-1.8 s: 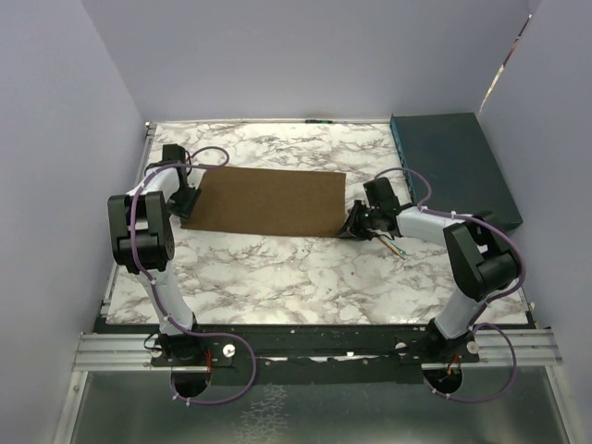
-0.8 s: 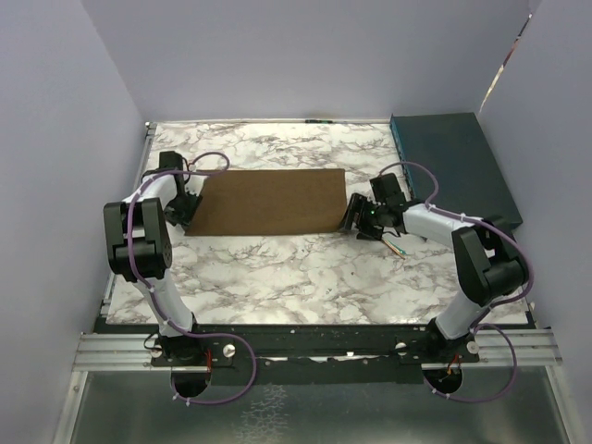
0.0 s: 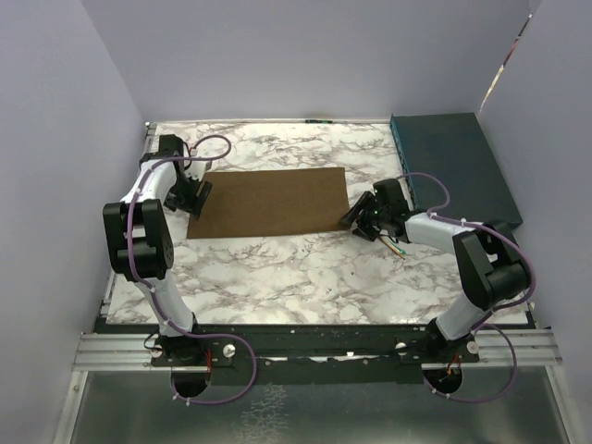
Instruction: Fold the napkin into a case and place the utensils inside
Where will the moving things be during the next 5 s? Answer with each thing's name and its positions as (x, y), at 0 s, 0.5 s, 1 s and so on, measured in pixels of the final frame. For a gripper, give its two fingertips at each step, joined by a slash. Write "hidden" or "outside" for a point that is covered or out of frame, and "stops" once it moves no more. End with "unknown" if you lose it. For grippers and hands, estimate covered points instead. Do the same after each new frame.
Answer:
brown napkin: (270, 203) (270, 203) (258, 203) (245, 203) (247, 203) (276, 206) (272, 208) (269, 210) (266, 210) stops
robot's left gripper: (175, 211)/(197, 218) (166, 224)/(187, 232) (169, 226)/(184, 232) (173, 229)/(183, 232) (176, 230)/(185, 232) (181, 223)/(190, 225) (198, 220)/(208, 222) stops
robot's right gripper: (342, 220)/(353, 231) (345, 223)/(347, 224) (318, 200)/(318, 200) (267, 218)/(268, 218) (284, 229)/(284, 229) (321, 221)/(321, 221) (312, 214)/(312, 214) (273, 211)/(273, 211) (253, 232)/(253, 232) (249, 243)/(249, 243) (240, 253)/(245, 249)

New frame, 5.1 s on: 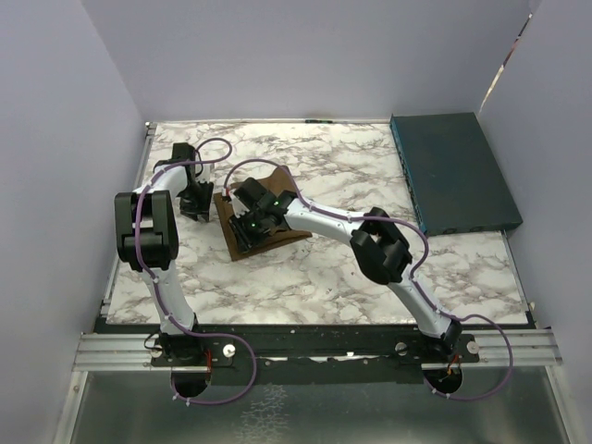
robot's left gripper: (200, 219)/(209, 220) (204, 215)/(214, 215) (207, 213)/(216, 213) (217, 208)/(225, 209) (218, 206)/(228, 207) (223, 185)/(241, 187) (236, 191)/(250, 192) (237, 186)/(250, 187) (245, 186)/(247, 186) (235, 177)/(236, 177) (231, 179)/(231, 179)
robot's right gripper: (239, 254)/(245, 250) (232, 254)/(240, 247) (276, 205)/(276, 205) (277, 239)/(277, 239) (272, 228)/(274, 227) (293, 225)/(293, 225) (292, 233)/(292, 233) (291, 236)/(291, 236) (291, 237)/(291, 237) (290, 234)/(290, 234) (277, 233)/(277, 233)

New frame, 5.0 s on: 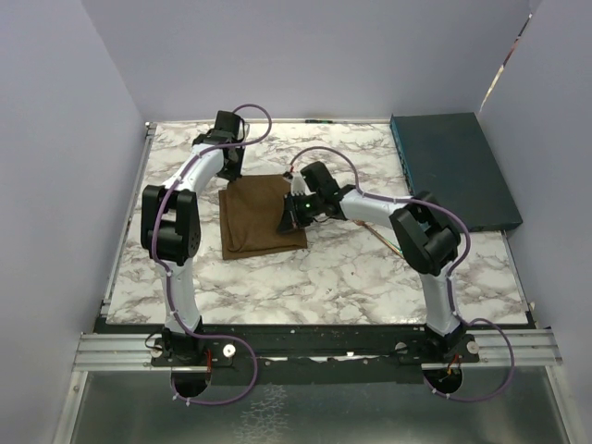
robot's left gripper: (231, 179)/(231, 179) (231, 173)/(232, 173) (234, 173)/(235, 173) (236, 178)/(236, 178) (253, 182)/(254, 182) (253, 185)/(254, 185) (258, 185)/(258, 185) (261, 185)/(262, 186) (276, 203)/(276, 204) (275, 210)/(288, 216) (243, 192)/(259, 199)
robot's right gripper: (277, 233)/(277, 232) (254, 246)/(254, 246) (253, 247)/(253, 247) (278, 214)/(278, 214) (278, 221)/(278, 221) (274, 206)/(274, 206) (272, 205)/(272, 205) (274, 195)/(274, 195) (289, 211)/(297, 214) (288, 215)/(294, 221) (294, 223)/(302, 228)

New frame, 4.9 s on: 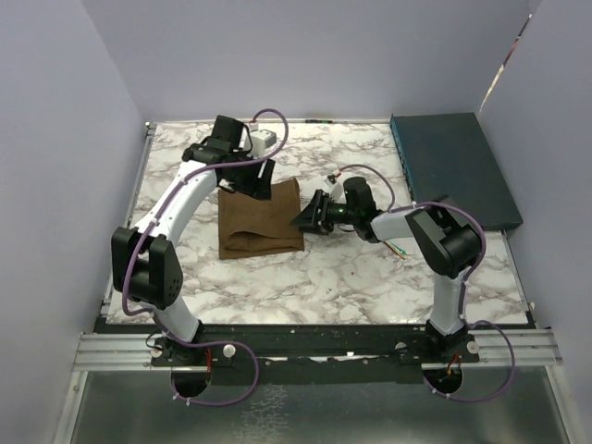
robot's left gripper: (255, 190)/(271, 198) (230, 234)/(243, 242) (224, 241)/(234, 248) (223, 244)/(225, 245) (218, 239)/(230, 247) (224, 243)/(232, 248) (228, 243)/(229, 244) (221, 242)/(221, 243) (216, 250)/(216, 251) stops
robot's right gripper: (291, 223)/(299, 229) (297, 220)/(305, 223) (294, 228)/(301, 230) (295, 231)/(302, 233) (295, 231)/(304, 233) (302, 237)/(309, 238) (304, 238)/(310, 239) (303, 235)/(310, 236) (295, 233)/(303, 235) (283, 235)/(290, 236) (282, 238)/(289, 240)

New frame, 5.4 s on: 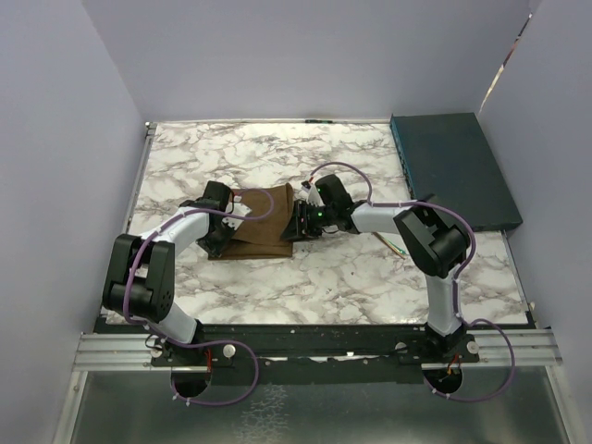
robot's left gripper: (213, 253)/(213, 254) (213, 254)/(213, 254) (212, 253)/(213, 254) (210, 253)/(213, 254) (205, 249)/(215, 258) (218, 223)/(230, 235) (218, 249)/(224, 253) (217, 249)/(224, 254) (215, 246)/(224, 252) (208, 242)/(217, 248) (208, 241)/(217, 248)
robot's right gripper: (281, 239)/(289, 241) (280, 240)/(287, 242) (283, 239)/(283, 239) (288, 242)/(288, 242) (291, 254)/(291, 254) (288, 251)/(292, 252) (296, 235)/(303, 235) (294, 194)/(304, 196) (291, 198)/(293, 198) (286, 194)/(287, 194) (295, 204)/(304, 204)

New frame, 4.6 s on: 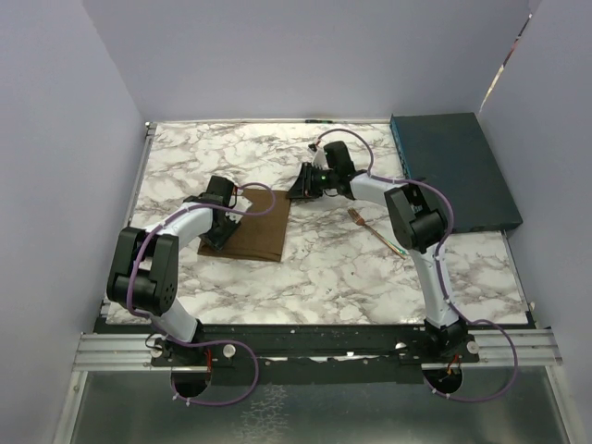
brown napkin: (247, 225) (248, 225) (247, 224) (247, 224) (246, 224) (248, 223) (250, 222) (252, 222) (253, 221) (257, 212) (258, 258)
robot's left gripper: (207, 241)/(216, 248) (210, 241)/(221, 249) (202, 207)/(229, 224) (175, 193)/(205, 203) (191, 219)/(212, 235) (200, 234)/(207, 263) (225, 228)/(226, 259) (226, 240)/(223, 268) (223, 249)/(223, 251) (225, 215)/(225, 216) (224, 252)/(224, 253)
robot's right gripper: (286, 197)/(289, 198) (299, 207)/(310, 206) (281, 249)/(290, 231) (265, 269)/(269, 245) (265, 260)/(268, 243) (270, 251)/(272, 247) (273, 248)/(273, 248) (274, 248)/(274, 248) (274, 248)/(274, 248) (278, 227)/(278, 227) (283, 269)/(283, 269)

